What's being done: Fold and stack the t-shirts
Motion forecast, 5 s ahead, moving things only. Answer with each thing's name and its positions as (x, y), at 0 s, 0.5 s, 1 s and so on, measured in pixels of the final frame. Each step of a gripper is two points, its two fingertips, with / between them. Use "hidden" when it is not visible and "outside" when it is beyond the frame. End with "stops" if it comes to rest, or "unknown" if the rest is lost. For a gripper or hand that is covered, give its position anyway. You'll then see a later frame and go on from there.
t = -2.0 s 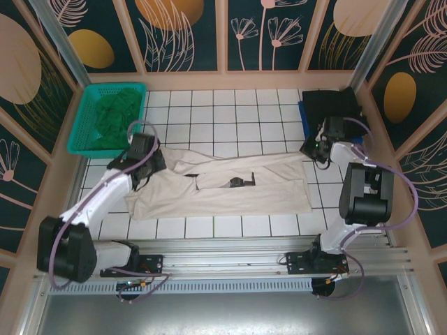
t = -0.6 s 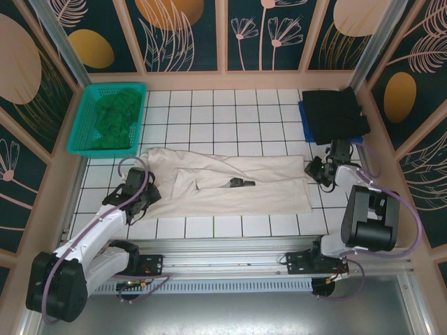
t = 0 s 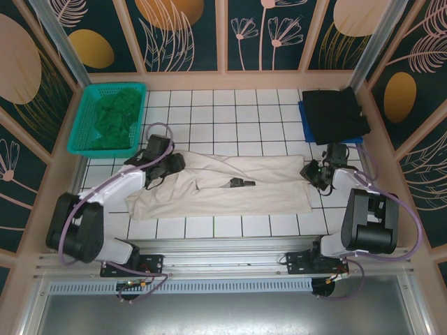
cream t-shirt: (217, 185) (217, 185) (218, 185) (222, 185) (226, 185) (230, 186) (232, 186) (234, 187) stops
robot's left gripper: (170, 161)/(181, 157) (182, 178)/(183, 177) (174, 174)/(187, 171) (187, 171)/(195, 170) (188, 174)/(189, 173) (178, 172)/(188, 170) (171, 186)/(174, 186) (165, 173)/(165, 173) (162, 171)/(162, 171) (160, 187)/(160, 187) (153, 191)/(162, 189)
robot's right gripper: (304, 168)/(307, 171) (292, 151)/(296, 154) (270, 169)/(274, 171) (270, 171)/(274, 173) (277, 169)/(281, 172) (284, 170)/(288, 173) (287, 171)/(291, 173) (289, 171)/(294, 174) stops

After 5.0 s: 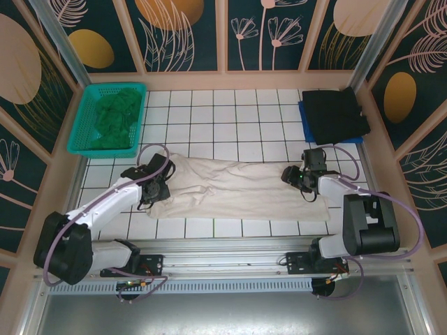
cream t-shirt: (235, 189) (235, 189) (235, 189) (236, 185) (241, 167) (241, 164) (240, 166) (235, 165) (229, 163) stops
robot's left gripper: (153, 191)/(162, 188) (196, 186)/(207, 187) (192, 193)/(202, 194) (180, 169)/(192, 167) (211, 109)/(222, 107) (212, 105)/(224, 103) (204, 132)/(214, 129) (219, 113)/(228, 110) (223, 110)/(235, 108) (193, 185)/(205, 184) (196, 212)/(208, 212)
robot's right gripper: (286, 171)/(295, 176) (286, 171)/(295, 176) (290, 170)/(299, 176) (290, 174)/(300, 181) (277, 185)/(288, 192) (257, 189)/(268, 194) (248, 188)/(260, 192) (239, 192)/(251, 195) (222, 196)/(235, 198) (250, 213)/(264, 216) (252, 216)/(263, 219)

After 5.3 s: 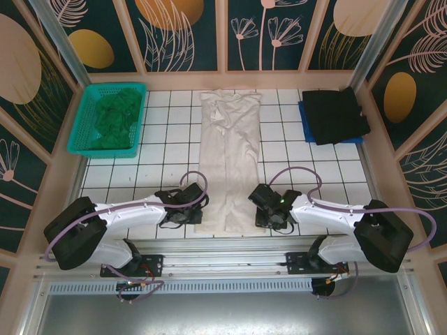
cream t-shirt: (229, 163) (229, 163) (229, 163) (230, 164) (228, 166) (229, 162) (229, 153) (229, 145) (229, 139) (228, 140) (228, 146)
robot's left gripper: (197, 212)/(200, 212) (199, 211)/(201, 211) (198, 222)/(209, 222) (200, 223)/(201, 223) (194, 225)/(204, 225) (196, 225)/(202, 226) (207, 211)/(207, 211) (203, 150)/(203, 150) (201, 145)/(201, 145) (195, 150)/(196, 150) (191, 183)/(191, 183)
robot's right gripper: (255, 217)/(263, 219) (259, 218)/(261, 218) (259, 217)/(262, 218) (262, 217)/(262, 217) (258, 216)/(265, 218) (255, 222)/(264, 225) (252, 212)/(252, 212) (254, 155)/(254, 155) (251, 140)/(251, 140) (251, 146)/(251, 146) (249, 181)/(249, 181)

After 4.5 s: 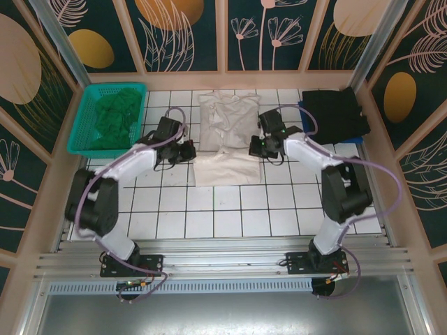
cream t-shirt: (228, 140) (228, 146) (229, 140) (229, 139) (229, 139) (229, 139) (229, 139) (228, 139) (228, 140) (232, 141) (228, 151)
robot's left gripper: (195, 150)/(196, 150) (191, 183)/(191, 183) (200, 146)/(200, 146) (198, 147)/(201, 146) (187, 137)/(196, 135) (198, 162)/(207, 161) (202, 159)/(211, 158) (193, 170)/(205, 169) (201, 174)/(208, 173) (204, 175)/(204, 175) (195, 185)/(203, 184)
robot's right gripper: (251, 146)/(251, 146) (248, 181)/(248, 181) (257, 149)/(257, 149) (254, 141)/(259, 143) (244, 146)/(249, 147) (229, 137)/(233, 138) (238, 138)/(242, 139) (251, 174)/(260, 177) (249, 174)/(257, 177) (260, 175)/(260, 175) (260, 186)/(269, 189)

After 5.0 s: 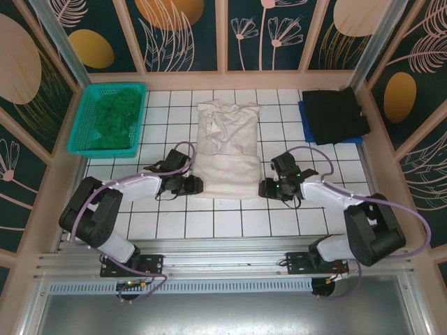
cream t-shirt: (228, 151) (227, 151) (227, 151) (225, 152) (225, 138) (223, 133) (222, 128) (221, 125) (222, 129) (225, 137) (225, 146)
robot's left gripper: (195, 185)/(203, 184) (194, 187)/(202, 186) (200, 187)/(200, 186) (197, 184)/(197, 184) (202, 136)/(202, 136) (198, 110)/(198, 110) (192, 100)/(198, 97) (197, 107)/(205, 104) (209, 107)/(217, 105) (205, 132)/(212, 130) (208, 167)/(218, 164)
robot's right gripper: (260, 186)/(269, 189) (249, 188)/(259, 192) (252, 191)/(255, 191) (251, 183)/(251, 183) (253, 141)/(253, 141) (252, 112)/(252, 112) (250, 101)/(254, 104) (232, 109)/(238, 111) (232, 133)/(240, 134) (246, 136)/(257, 136) (247, 153)/(254, 155)

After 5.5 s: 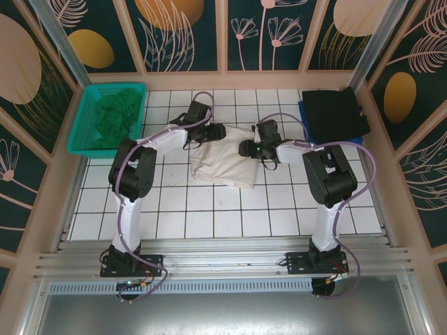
cream t-shirt: (225, 156) (225, 156) (224, 156) (225, 156) (239, 154) (239, 156) (237, 156) (240, 162) (235, 163) (236, 163) (238, 166)
robot's left gripper: (214, 131)/(225, 129) (213, 135)/(213, 135) (205, 133)/(206, 133) (192, 145)/(201, 142) (216, 172)/(223, 170) (220, 146)/(232, 143) (215, 137)/(224, 137) (215, 173)/(221, 172) (212, 128)/(223, 127) (218, 134)/(228, 134) (213, 148)/(222, 148)
robot's right gripper: (241, 144)/(251, 146) (247, 147)/(258, 150) (249, 152)/(259, 155) (229, 157)/(240, 158) (250, 141)/(263, 143) (255, 159)/(267, 164) (256, 165)/(265, 171) (251, 144)/(260, 150) (265, 150)/(277, 158) (248, 168)/(255, 180) (251, 149)/(257, 160)

